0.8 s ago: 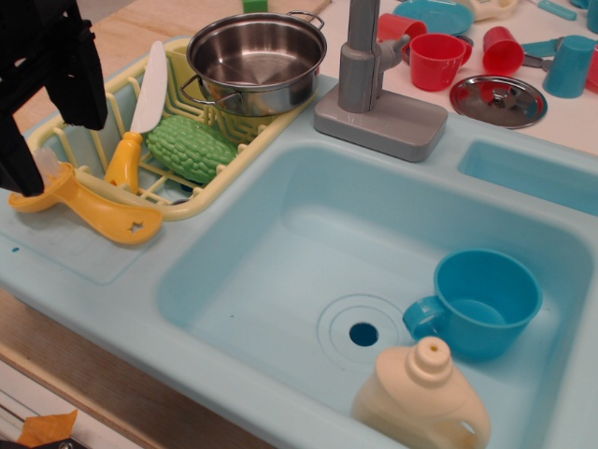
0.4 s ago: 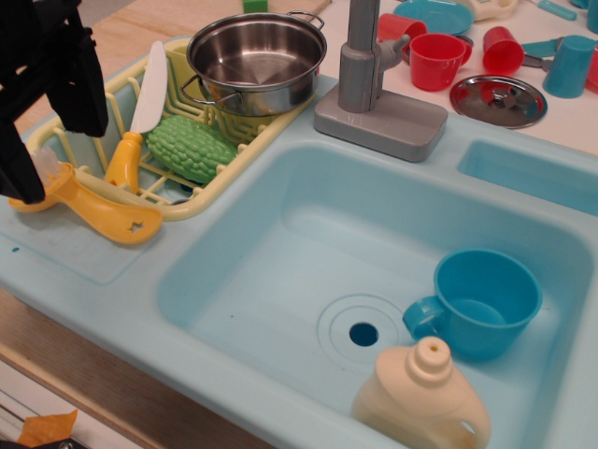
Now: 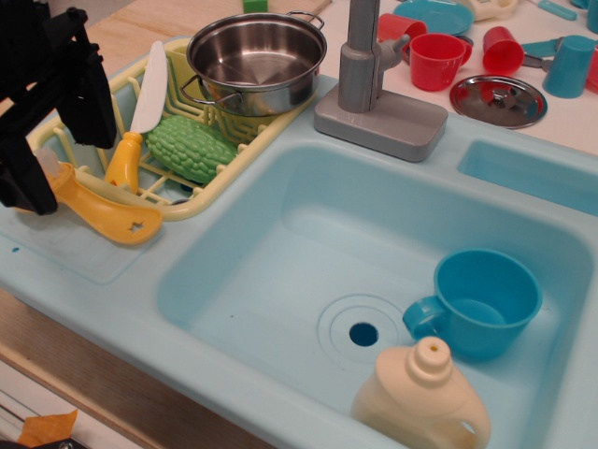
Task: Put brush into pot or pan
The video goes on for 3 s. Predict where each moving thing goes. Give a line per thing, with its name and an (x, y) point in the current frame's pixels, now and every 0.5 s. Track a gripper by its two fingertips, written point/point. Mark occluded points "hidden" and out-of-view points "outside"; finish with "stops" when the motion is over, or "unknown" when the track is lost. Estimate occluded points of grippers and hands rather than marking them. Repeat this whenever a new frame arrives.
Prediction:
yellow dish brush: (85, 199) (85, 199) (75, 202) (70, 193) (85, 145) (162, 65) (250, 8)
black robot gripper: (46, 212)/(107, 147) (54, 223)/(109, 163) (63, 232)/(100, 189) (69, 227)/(97, 194) (85, 176)/(114, 148) (159, 90)/(189, 68) (245, 29)/(276, 13)

